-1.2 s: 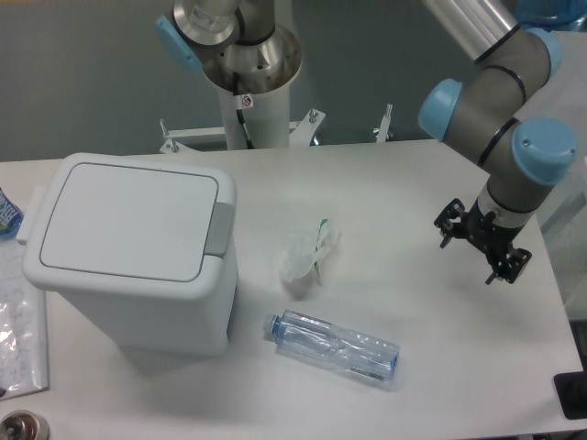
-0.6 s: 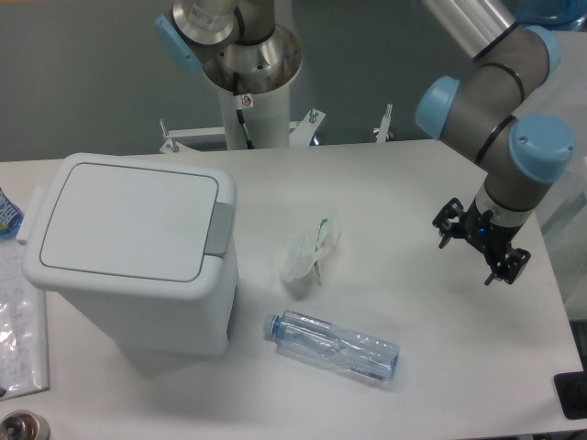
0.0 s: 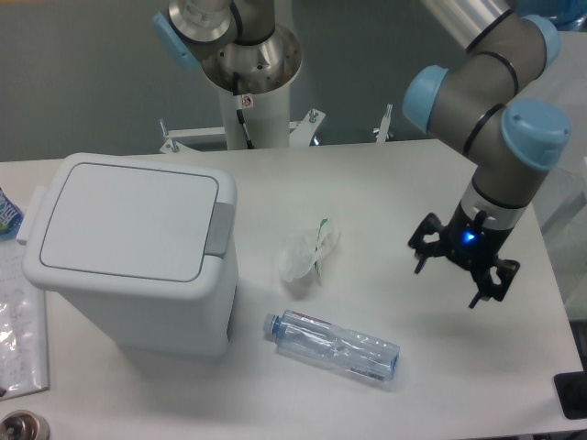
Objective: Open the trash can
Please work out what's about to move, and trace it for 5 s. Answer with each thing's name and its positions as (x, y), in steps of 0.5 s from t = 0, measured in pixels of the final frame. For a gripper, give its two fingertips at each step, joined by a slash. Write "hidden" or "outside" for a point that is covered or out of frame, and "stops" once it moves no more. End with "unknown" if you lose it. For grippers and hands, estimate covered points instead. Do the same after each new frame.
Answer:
white trash can lid: (128, 221) (128, 221) (128, 221) (128, 221) (128, 221) (128, 221) (121, 217) (89, 199) (57, 180) (47, 174) (47, 174)
gripper: (475, 299)/(425, 268) (431, 342)/(369, 314) (385, 325)/(322, 289) (309, 279)/(246, 248) (297, 278)/(236, 247) (281, 267)/(222, 237) (284, 272)/(225, 243) (285, 274)/(225, 244) (333, 274)/(268, 246) (414, 280)/(353, 257) (438, 288)/(386, 261)

